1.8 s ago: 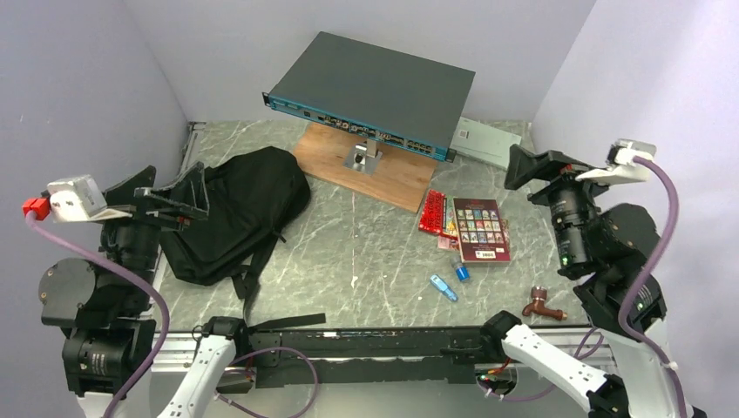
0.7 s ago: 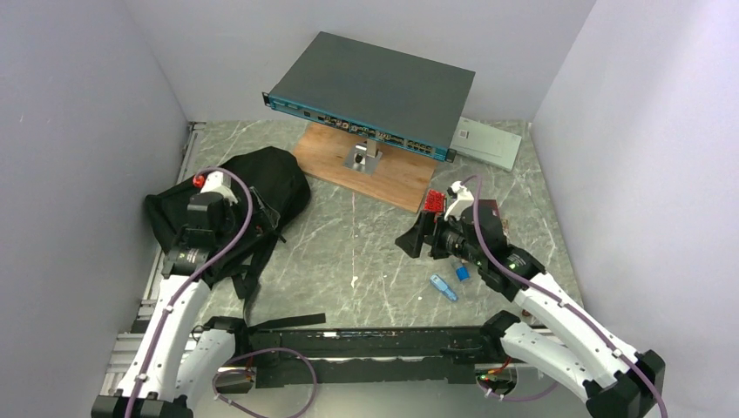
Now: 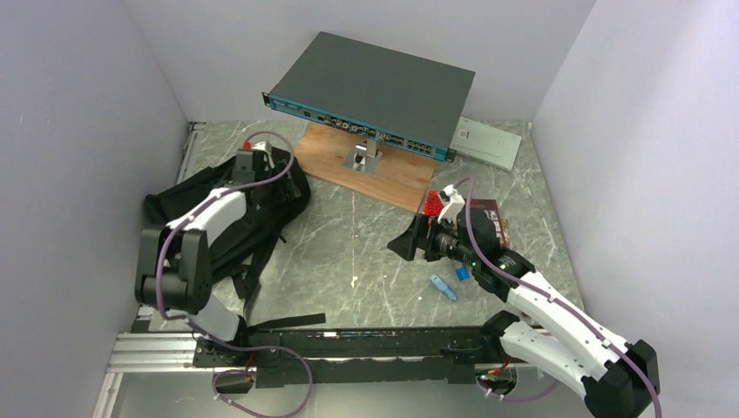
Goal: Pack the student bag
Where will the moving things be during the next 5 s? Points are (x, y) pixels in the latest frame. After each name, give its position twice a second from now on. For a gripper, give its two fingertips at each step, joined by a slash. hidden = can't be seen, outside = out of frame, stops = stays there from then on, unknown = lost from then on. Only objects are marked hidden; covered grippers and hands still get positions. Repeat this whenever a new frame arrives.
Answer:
black backpack: (229, 212) (250, 223) (287, 238) (309, 245) (311, 245) (311, 245) (312, 245) (314, 245) (316, 242) stops
left gripper: (293, 192)/(284, 181) (314, 215)/(308, 207) (344, 248)/(340, 242) (366, 272)/(364, 257) (337, 254)/(321, 236) (306, 239)/(281, 223) (310, 253)/(296, 232) (317, 261)/(308, 237) (315, 260)/(303, 236) (313, 260)/(298, 235) (313, 260)/(296, 234)
right gripper: (388, 245)/(410, 260) (387, 247)/(408, 261) (385, 252)/(405, 264) (388, 254)/(400, 272) (356, 279)/(362, 295) (314, 304)/(321, 313) (321, 301)/(326, 311) (333, 295)/(337, 305) (328, 294)/(332, 303) (324, 294)/(327, 302) (318, 301)/(322, 310)

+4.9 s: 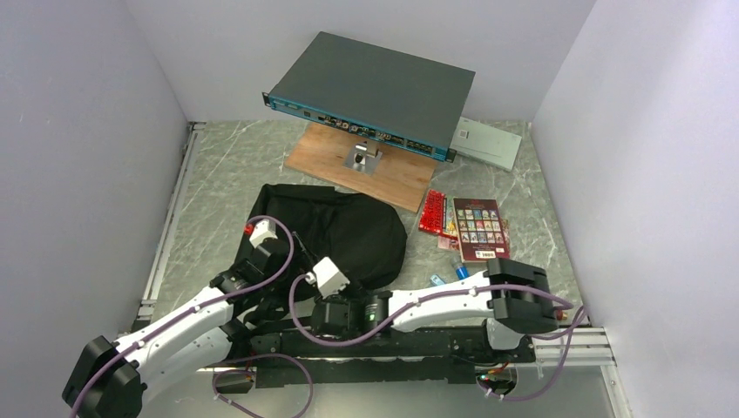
left gripper: (313, 260)/(296, 233) (315, 262)/(296, 235) (316, 265)/(297, 237) (333, 285)/(331, 263) (352, 291)/(357, 274) (366, 283)/(368, 270) (374, 283)/(374, 270) (378, 286)/(378, 274) stops
right gripper: (309, 305)/(314, 313) (343, 291)/(348, 299) (367, 280)/(371, 288) (372, 278)/(374, 284) (374, 277)/(377, 283) (378, 275)/(381, 281) (384, 269)/(387, 275) (391, 260)/(394, 266) (398, 251)/(401, 258) (392, 253)/(394, 259) (391, 251)/(393, 257)

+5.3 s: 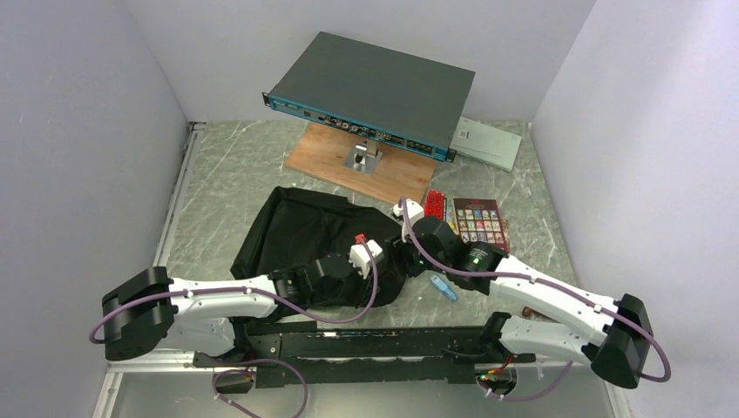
left gripper: (379, 289)/(380, 279) (380, 289)/(381, 279) (380, 290)/(381, 280) (380, 290)/(381, 281) (380, 290)/(381, 281) (367, 307)/(369, 298) (360, 327)/(375, 311) (383, 285)/(385, 272) (367, 306)/(371, 295) (357, 315)/(364, 302) (365, 310)/(378, 289)
right gripper: (391, 246)/(394, 252) (392, 247)/(395, 253) (388, 254)/(391, 260) (387, 258)/(389, 264) (395, 253)/(398, 259) (403, 241)/(405, 247) (404, 239)/(406, 245) (404, 239)/(406, 245) (378, 221)/(381, 225) (358, 205)/(360, 209) (366, 207)/(369, 211)

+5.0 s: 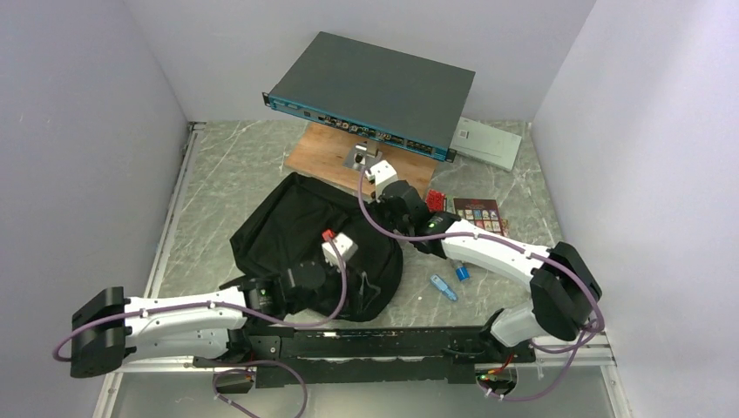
black backpack: (319, 248) (319, 248) (319, 249) (317, 248) (306, 239) (306, 239) (306, 239) (307, 239) (310, 239) (311, 242) (312, 248)
left gripper: (366, 309)/(379, 288) (372, 284)/(379, 261) (350, 290)/(361, 270) (349, 294)/(357, 277) (358, 293)/(362, 279) (365, 283)/(369, 271) (376, 250)/(378, 236) (386, 235)/(388, 224) (372, 229)/(375, 222) (345, 220)/(349, 214) (346, 225)/(350, 219)
right gripper: (367, 207)/(369, 211) (373, 209)/(375, 214) (379, 210)/(383, 225) (391, 253)/(394, 274) (384, 222)/(387, 246) (391, 256)/(392, 270) (390, 262)/(393, 268) (393, 262)/(395, 267) (398, 257)/(401, 263) (398, 244)/(401, 251) (377, 244)/(387, 254)

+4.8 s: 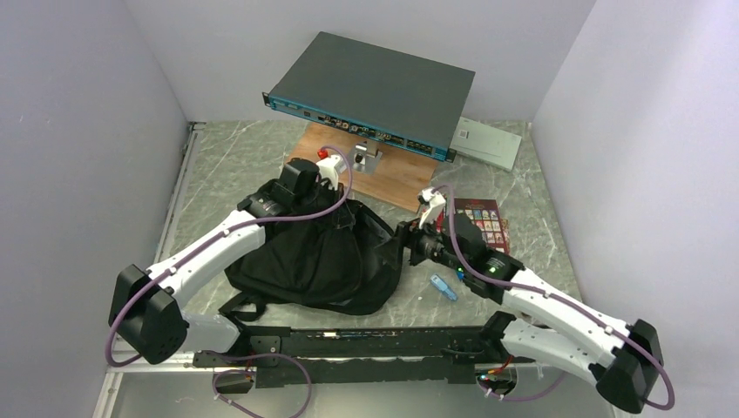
maroon book with picture grid: (480, 230) (480, 230) (480, 230) (480, 230) (480, 230) (480, 230) (480, 230) (480, 224) (467, 215) (436, 217) (397, 232)
left gripper: (345, 225)/(350, 219) (346, 237)/(352, 230) (342, 286)/(353, 271) (338, 269)/(345, 259) (334, 252)/(337, 246) (334, 250)/(337, 244) (334, 249)/(337, 244) (334, 249)/(337, 244) (330, 241)/(333, 235) (324, 233)/(328, 227) (321, 226)/(324, 220)
right gripper: (394, 234)/(396, 244) (351, 255)/(371, 265) (352, 232)/(373, 244) (390, 228)/(408, 242) (428, 225)/(443, 240) (469, 242)/(480, 258) (470, 247)/(472, 265) (474, 243)/(477, 253) (465, 238)/(468, 245) (440, 240)/(444, 246) (410, 251)/(412, 257)

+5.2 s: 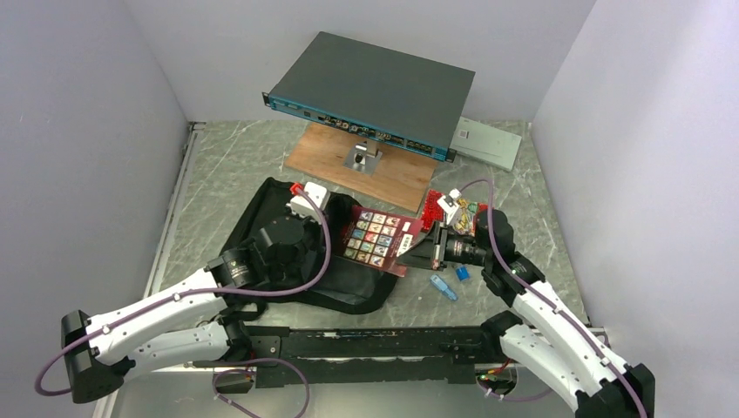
maroon book with picture grid: (381, 240) (360, 258) (325, 243) (309, 237) (309, 237) (307, 237) hidden hidden hidden hidden hidden
left gripper: (321, 224)/(324, 218) (320, 222)/(323, 216) (325, 225)/(328, 219) (325, 226)/(328, 221) (323, 229)/(326, 223) (322, 230)/(326, 224) (321, 231)/(324, 226) (315, 236)/(319, 230) (303, 245)/(307, 239) (292, 252)/(296, 247) (289, 254)/(293, 248)
right gripper: (397, 257)/(400, 263) (378, 271)/(381, 276) (346, 248)/(349, 253) (335, 239)/(337, 247) (334, 239)/(337, 253) (338, 239)/(341, 257) (361, 246)/(370, 264) (386, 245)/(409, 248) (394, 228)/(437, 207) (370, 221)/(415, 203) (363, 221)/(408, 199)

